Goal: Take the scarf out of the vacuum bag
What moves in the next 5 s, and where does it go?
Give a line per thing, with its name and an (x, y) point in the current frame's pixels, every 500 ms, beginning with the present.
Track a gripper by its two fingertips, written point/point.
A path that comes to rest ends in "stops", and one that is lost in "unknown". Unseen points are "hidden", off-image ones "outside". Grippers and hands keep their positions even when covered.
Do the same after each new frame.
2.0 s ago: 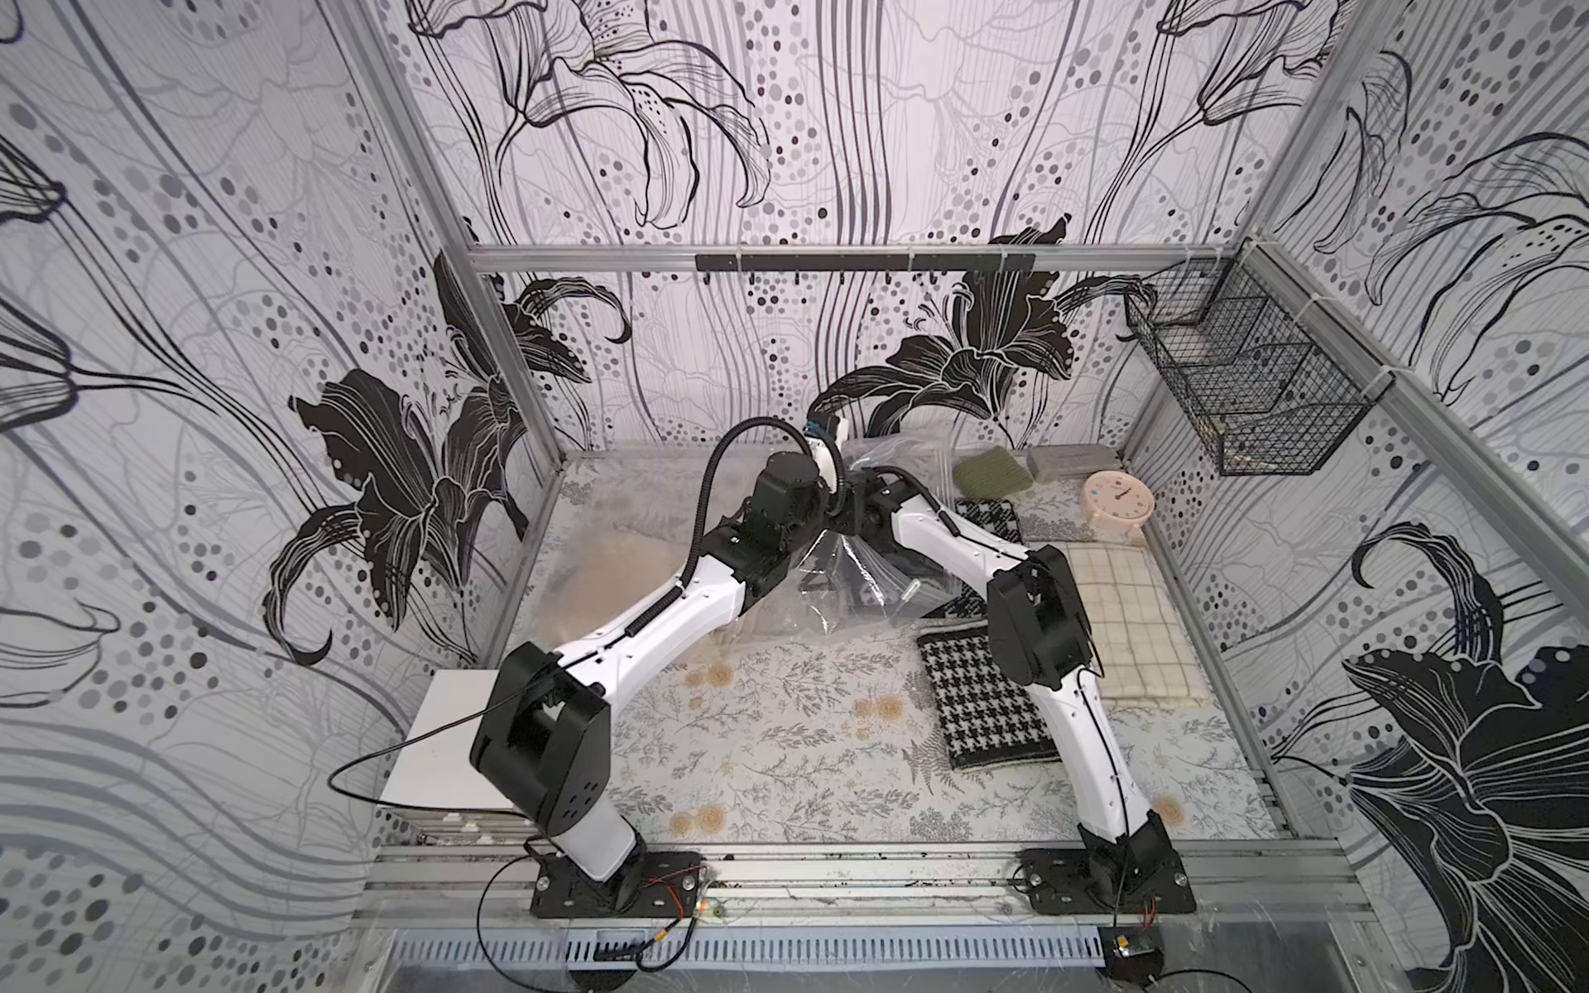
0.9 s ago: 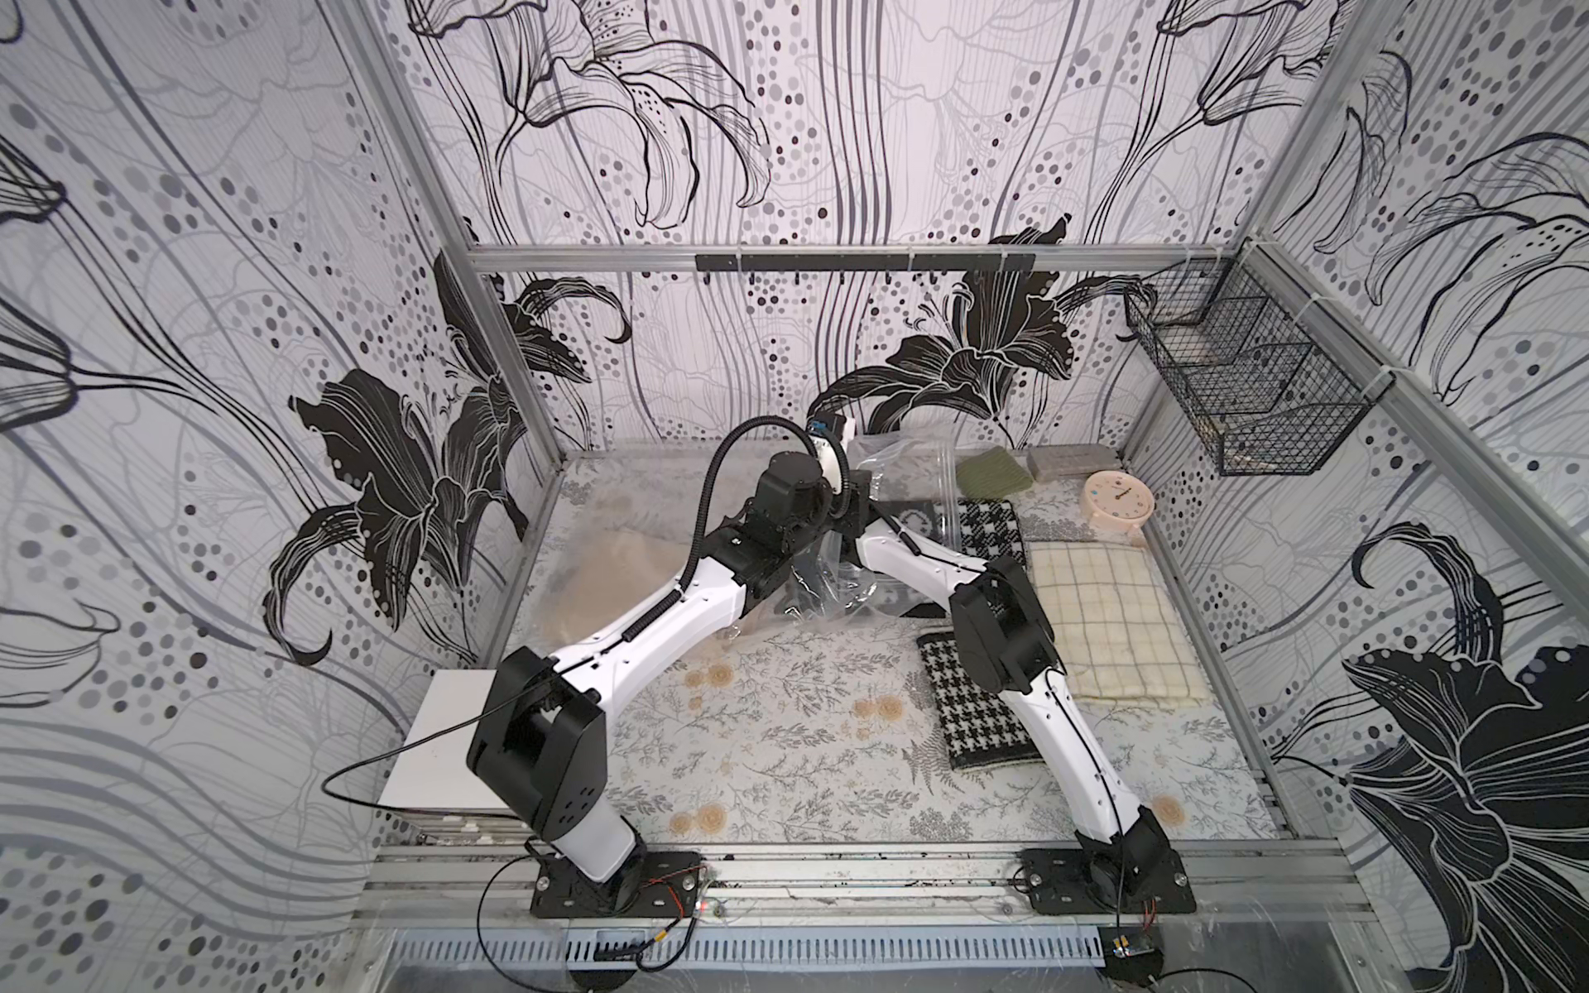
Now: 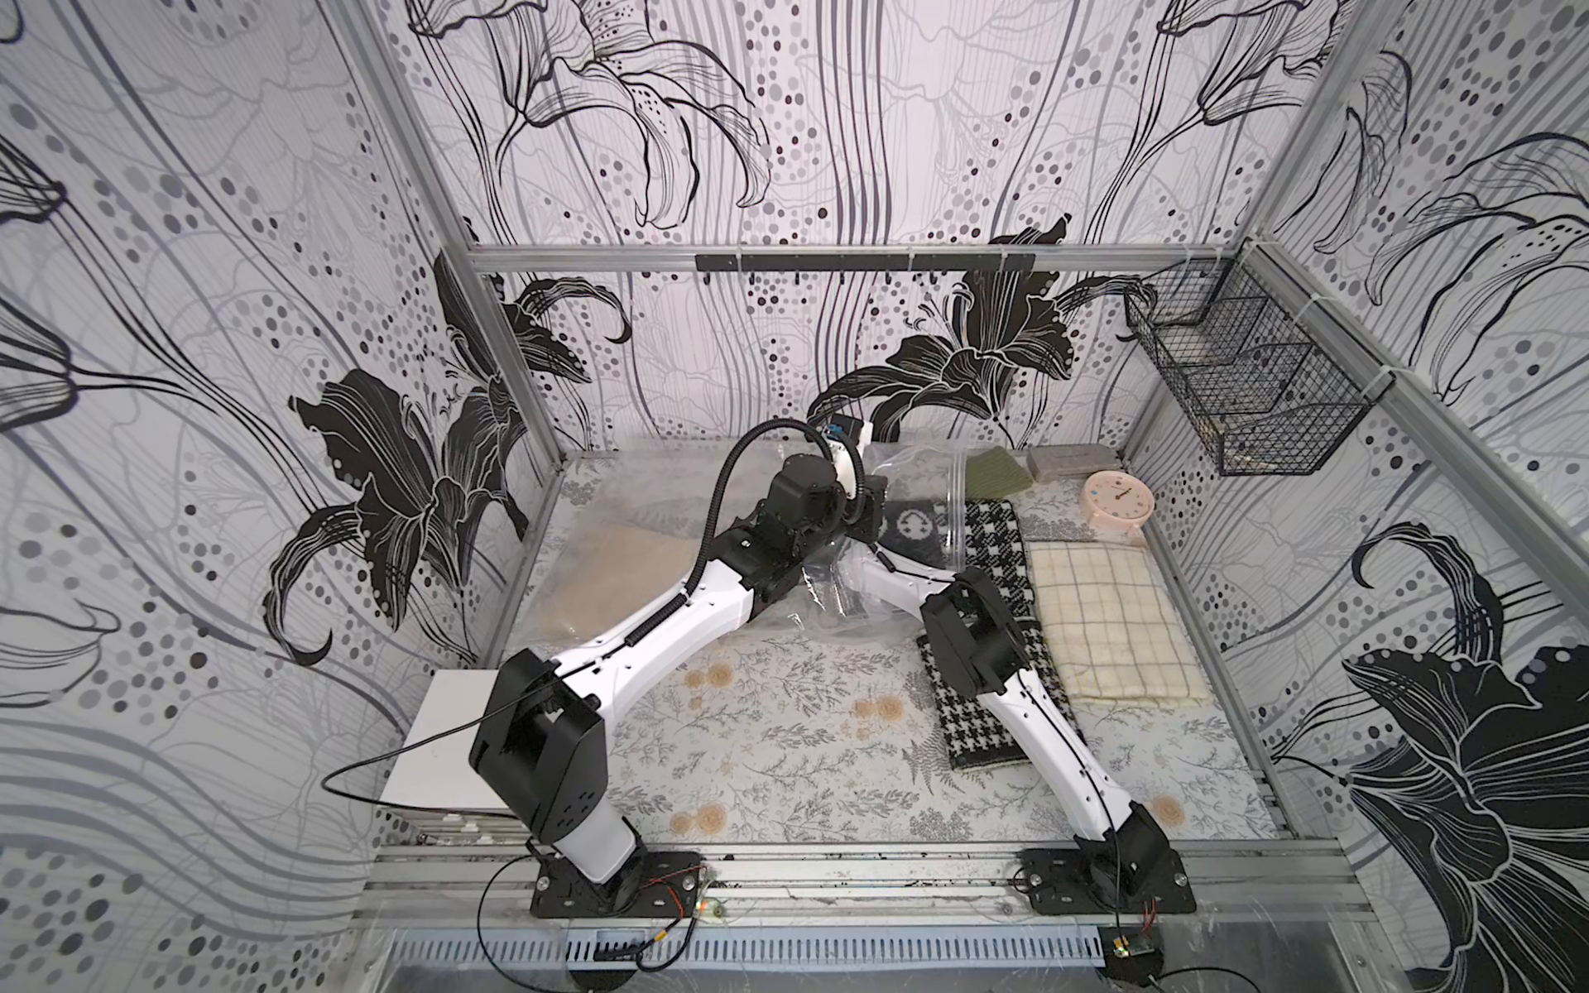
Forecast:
beige scarf: (618, 588) (618, 585) (621, 583) (638, 580) (677, 577) (703, 576) (713, 576) (714, 576) (711, 576) (721, 577) (739, 578)
left gripper: (886, 487)/(891, 494) (886, 487)/(891, 494) (885, 487)/(890, 495) (880, 489)/(885, 496) (879, 489)/(884, 496) (874, 488)/(879, 495) (858, 484)/(864, 492) (833, 484)/(840, 492) stops
right gripper: (680, 554)/(690, 576) (677, 555)/(686, 574) (681, 556)/(688, 571) (710, 553)/(715, 563) (761, 547)/(766, 557) (790, 546)/(794, 556) (793, 546)/(798, 556) (785, 549)/(790, 559) (777, 553)/(782, 563) (792, 549)/(797, 559) (814, 543)/(819, 552)

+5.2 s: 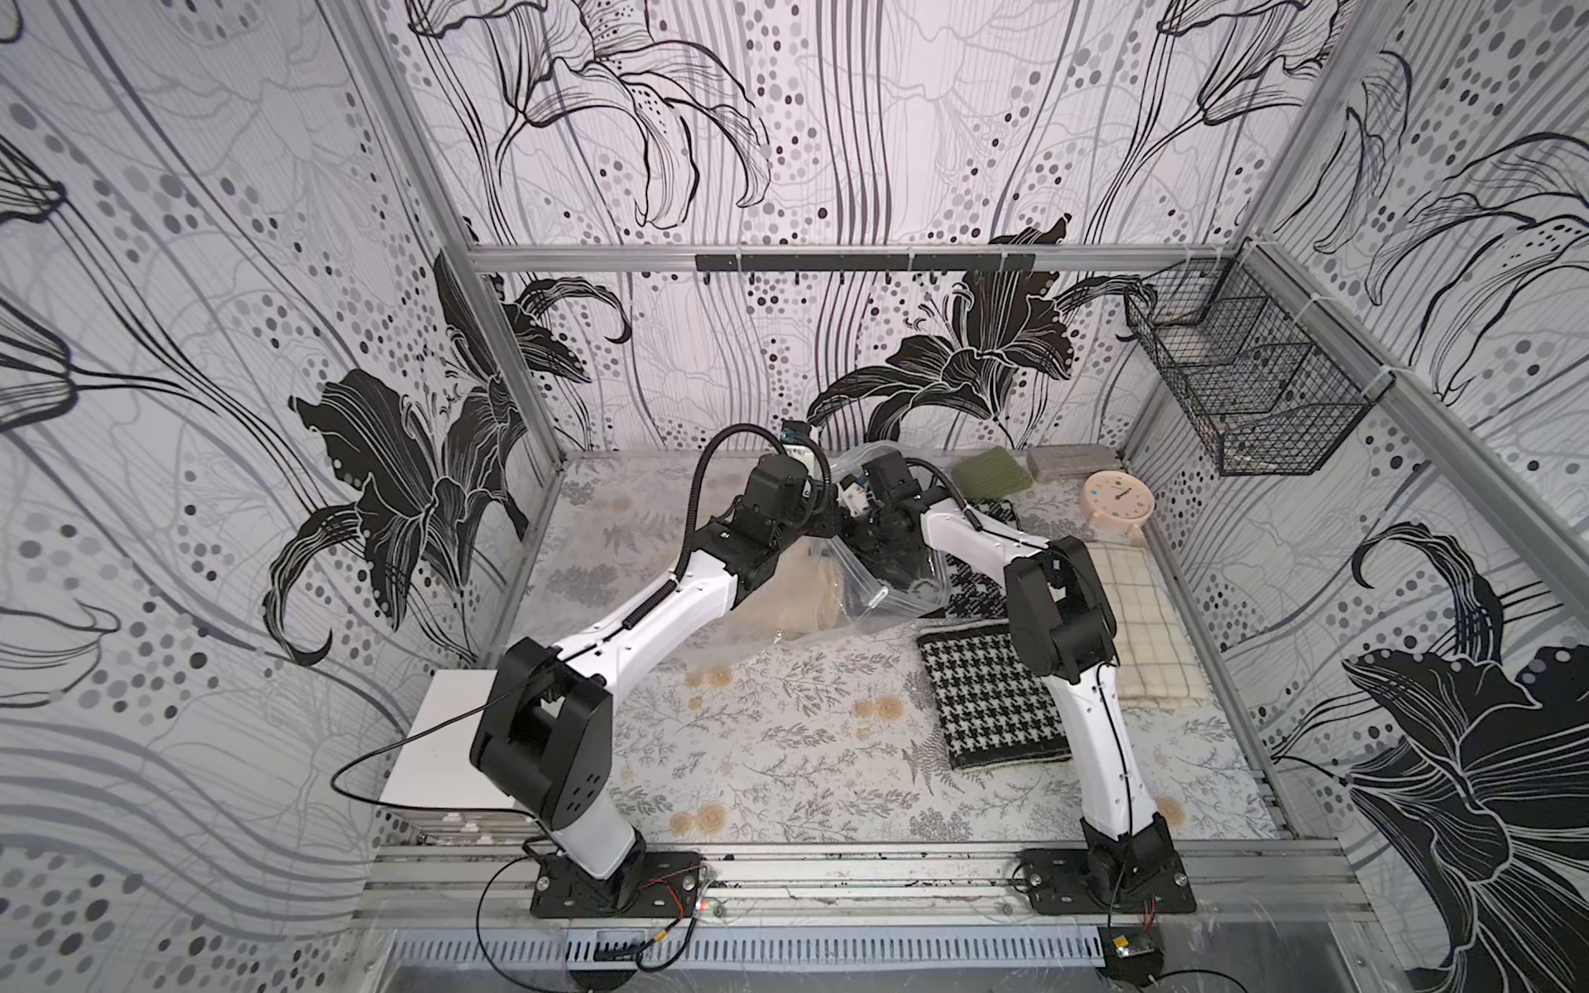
right gripper: (822, 541)/(827, 549) (824, 541)/(829, 549) (825, 544)/(830, 551) (804, 549)/(809, 556) (792, 554)/(797, 561) (794, 554)/(799, 561) (817, 549)/(822, 556) stops

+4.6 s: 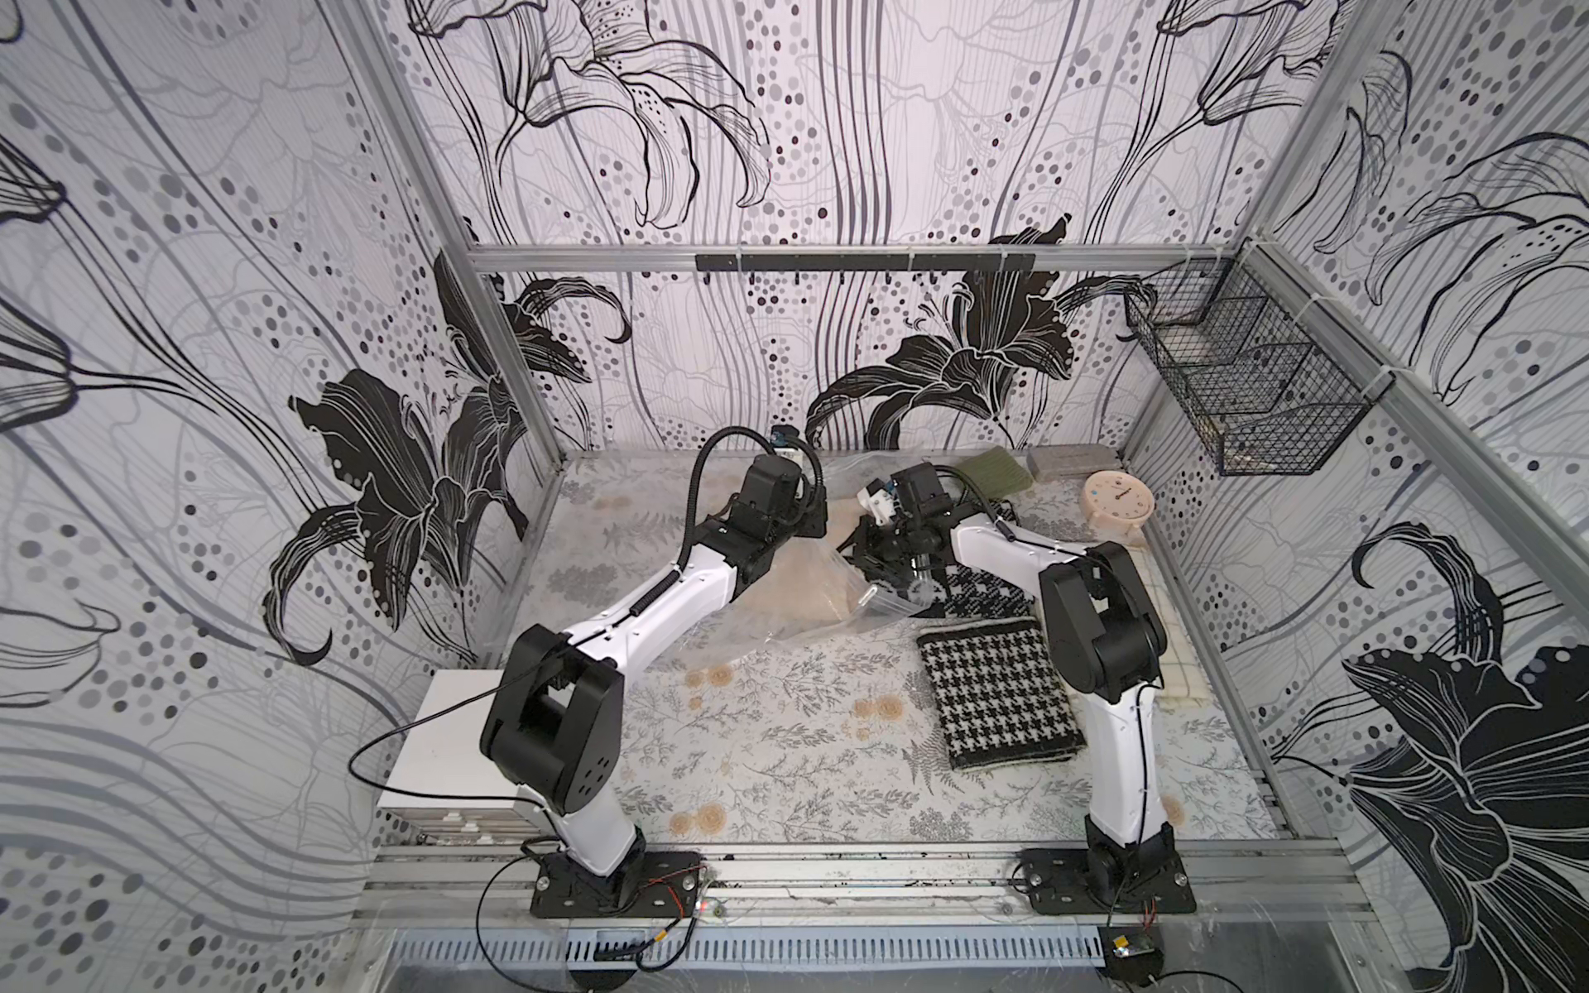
beige scarf: (777, 568) (772, 564) (775, 559) (780, 556) (786, 555) (794, 552) (800, 551) (807, 550) (816, 548) stops
right gripper: (837, 546)/(842, 554) (824, 544)/(829, 551) (827, 544)/(832, 551) (832, 546)/(834, 554) (834, 545)/(837, 552) (840, 542)/(842, 550) (845, 543)/(847, 550) (853, 542)/(855, 550) (863, 540)/(865, 548) stops

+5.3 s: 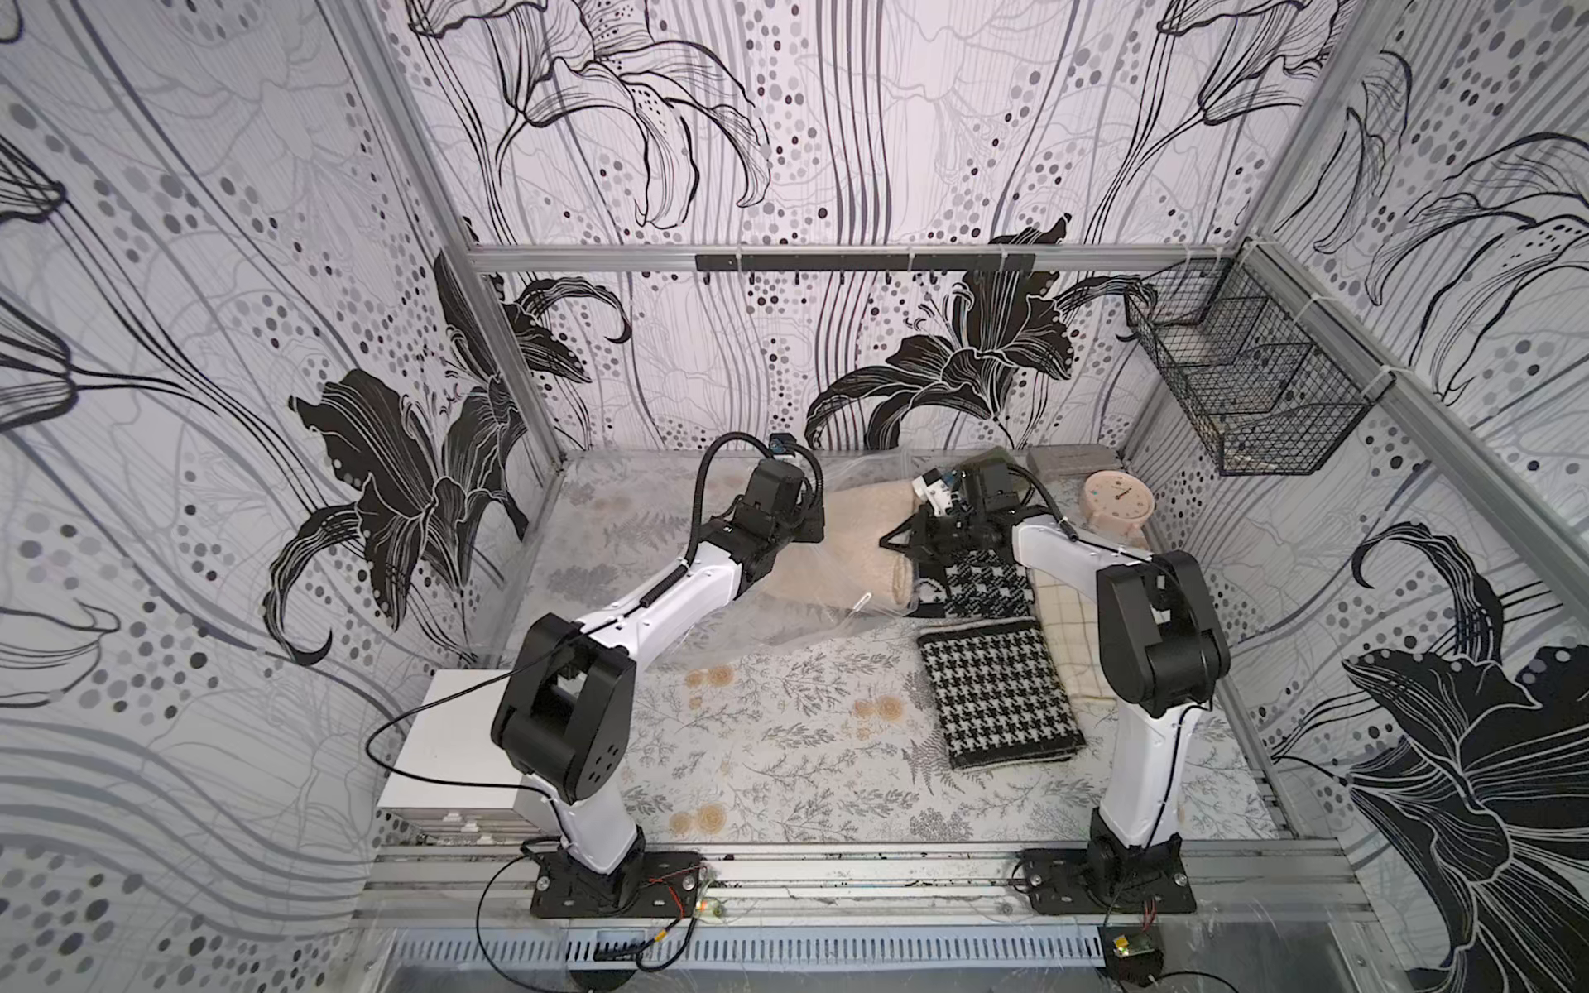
beige scarf: (827, 544) (835, 542) (840, 541) (845, 541) (850, 541) (858, 539) (863, 543) (864, 544) stops
right gripper: (876, 539)/(879, 546) (884, 535)/(887, 542) (892, 534)/(894, 541) (897, 532)/(900, 539) (903, 535)/(905, 543) (912, 532)/(912, 540) (920, 537)/(920, 545) (921, 539)/(921, 546) (925, 543)/(925, 550) stops

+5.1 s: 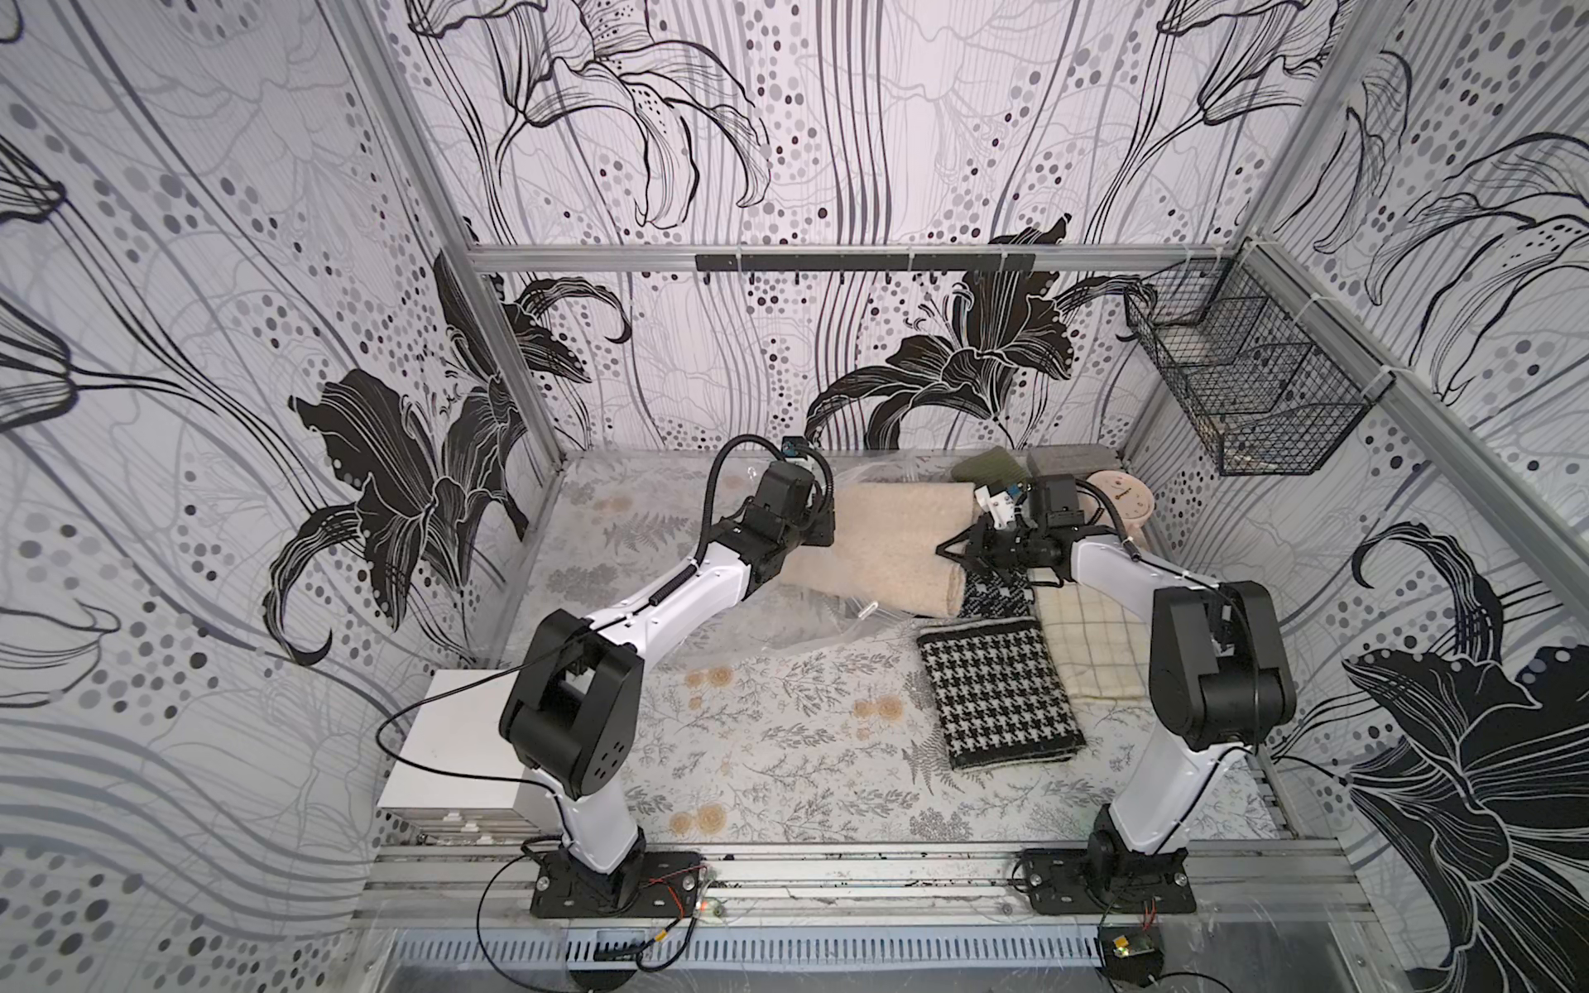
beige scarf: (876, 546) (881, 546) (886, 546) (889, 544) (891, 541) (890, 538) (884, 536) (889, 536) (899, 536) (916, 536) (928, 536)
left gripper: (817, 509)/(824, 516) (817, 509)/(824, 516) (817, 509)/(824, 516) (817, 509)/(824, 516) (817, 504)/(824, 512) (807, 495)/(814, 503) (792, 489)/(799, 496) stops
right gripper: (936, 546)/(936, 554) (941, 546)/(941, 554) (946, 546)/(946, 554) (951, 544)/(951, 551) (956, 541)/(956, 549) (951, 536)/(951, 543) (936, 534)/(936, 541) (944, 534)/(944, 541) (953, 534)/(953, 541) (967, 530)/(967, 537) (976, 531)/(976, 538)

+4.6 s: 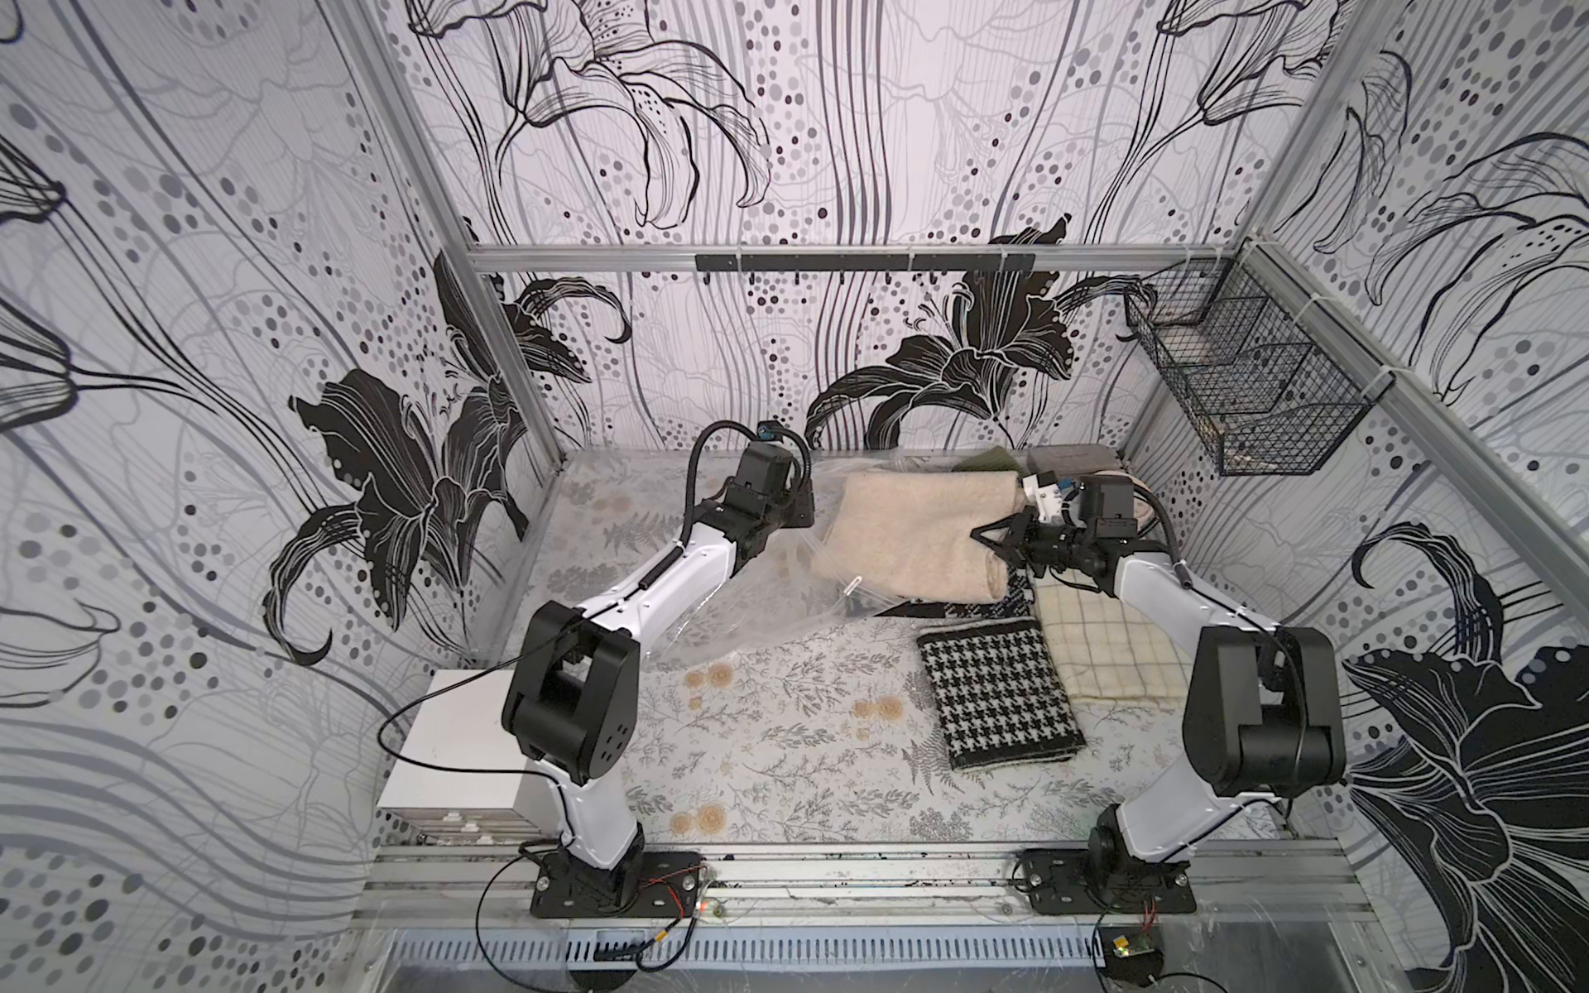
beige scarf: (921, 536) (931, 536) (941, 536) (955, 539) (968, 539) (985, 526) (1025, 505) (1027, 511) (967, 552) (907, 593) (847, 636)
clear plastic vacuum bag: (713, 546) (713, 546) (713, 546) (713, 545) (713, 543) (715, 541) (716, 539) (721, 525) (727, 500) (734, 475) (734, 474)
left gripper: (792, 492)/(799, 499) (792, 492)/(799, 499) (794, 487)/(802, 494) (794, 485)/(802, 493) (795, 482)/(803, 490) (798, 480)/(806, 488) (798, 478)/(806, 486) (789, 459)/(797, 467) (773, 428)/(781, 435) (757, 396)/(764, 404) (754, 394)/(761, 402)
right gripper: (971, 529)/(971, 536) (978, 531)/(978, 539) (986, 529)/(986, 536) (1000, 530)/(1000, 538) (1010, 525)/(1010, 533) (1013, 498)/(1013, 505) (1040, 468)/(1040, 475) (1038, 473)/(1038, 481) (974, 513)/(974, 521) (910, 553)/(910, 561) (859, 607)/(860, 614)

